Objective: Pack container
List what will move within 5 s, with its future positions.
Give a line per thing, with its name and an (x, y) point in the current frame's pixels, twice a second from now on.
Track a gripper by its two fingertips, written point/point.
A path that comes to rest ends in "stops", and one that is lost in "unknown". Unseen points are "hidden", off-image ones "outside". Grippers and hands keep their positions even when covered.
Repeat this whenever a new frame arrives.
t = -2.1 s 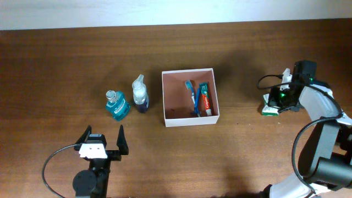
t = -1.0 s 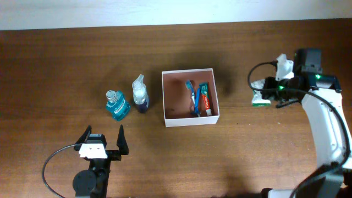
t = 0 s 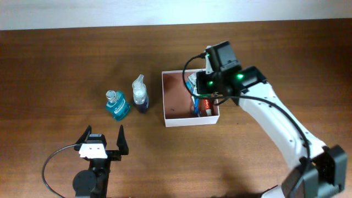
green and white soap packet: (199, 85) (200, 95) (200, 98) stops
blue and white toothbrush: (193, 98) (193, 98) (188, 100) (180, 102) stops
blue razor: (197, 102) (197, 102) (191, 103) (186, 103) stops
robot's left gripper: (92, 126)/(121, 126) (92, 126)/(121, 126) (92, 126)/(121, 126) (92, 126)/(121, 126) (92, 126)/(121, 126) (92, 126)/(121, 126) (98, 122)/(127, 125) (88, 112)/(122, 119) (93, 92)/(124, 97) (91, 98)/(121, 101) (100, 95)/(122, 97)
robot's right gripper: (200, 82)/(200, 82) (200, 90)/(200, 90) (198, 93)/(204, 92) (203, 78)/(214, 78) (246, 78)/(275, 82) (256, 77)/(284, 83) stops

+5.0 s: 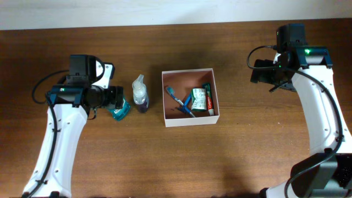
teal mouthwash bottle: (117, 106) (117, 106) (117, 106) (117, 106) (117, 106) (117, 105) (117, 104) (112, 94) (117, 80) (160, 73) (178, 75)
robot's left gripper: (100, 95)/(122, 97) (103, 94)/(121, 95) (105, 93)/(119, 95) (105, 94)/(119, 95) (106, 94)/(119, 95) (108, 95)/(119, 96) (110, 94)/(118, 95) (100, 86)/(109, 87) (102, 63)/(112, 65) (155, 54)/(164, 59) (178, 58)/(185, 64)

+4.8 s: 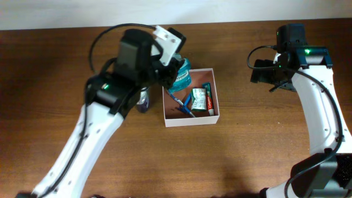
robot's left gripper: (175, 55)/(183, 61) (180, 59)/(186, 66) (184, 57)/(189, 64) (177, 59)/(183, 66) (177, 57)/(185, 67) (175, 45)/(186, 56) (121, 64)/(139, 66) (118, 77)/(136, 79) (132, 80)/(148, 82) (135, 84)/(148, 86) (138, 85)/(145, 86)

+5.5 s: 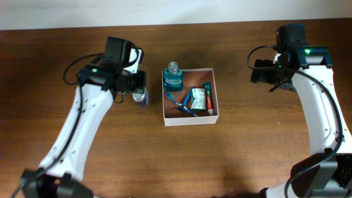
clear pump bottle with dark blue liquid: (140, 91) (145, 90) (168, 89) (169, 91) (171, 93) (171, 95) (170, 96) (170, 98) (170, 99) (169, 101) (168, 102)
robot's left gripper: (135, 81)/(143, 82) (139, 77)/(147, 76) (161, 75)/(170, 75) (170, 76)/(179, 76) (169, 77)/(177, 77) (169, 80)/(177, 80) (167, 82)/(175, 82) (164, 85)/(173, 85) (161, 85)/(174, 85) (160, 89)/(173, 89) (164, 94)/(172, 94)

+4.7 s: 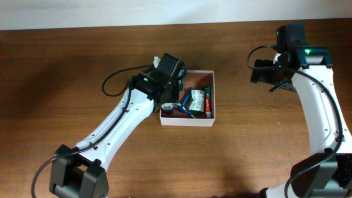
robot's left gripper: (161, 92)/(173, 92) (164, 94)/(173, 94) (168, 91)/(176, 92) (171, 90)/(181, 92) (168, 88)/(181, 91) (162, 86)/(179, 90) (149, 80)/(167, 81) (111, 78)/(137, 71) stops
robot's right gripper: (256, 77)/(284, 84) (256, 77)/(284, 84) (256, 77)/(284, 84) (256, 77)/(284, 84) (256, 77)/(284, 84) (256, 77)/(284, 84) (256, 77)/(284, 84) (256, 77)/(284, 84) (256, 77)/(284, 84) (256, 77)/(284, 84) (225, 80)/(256, 78)

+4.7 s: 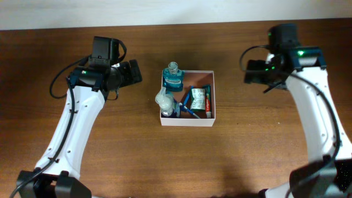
robot's right gripper: (248, 77)/(277, 82) (216, 87)/(249, 81) (252, 118)/(288, 108) (283, 161)/(318, 154) (263, 135)/(294, 132) (250, 117)/(277, 114) (251, 116)/(278, 117) (244, 120)/(271, 118) stops

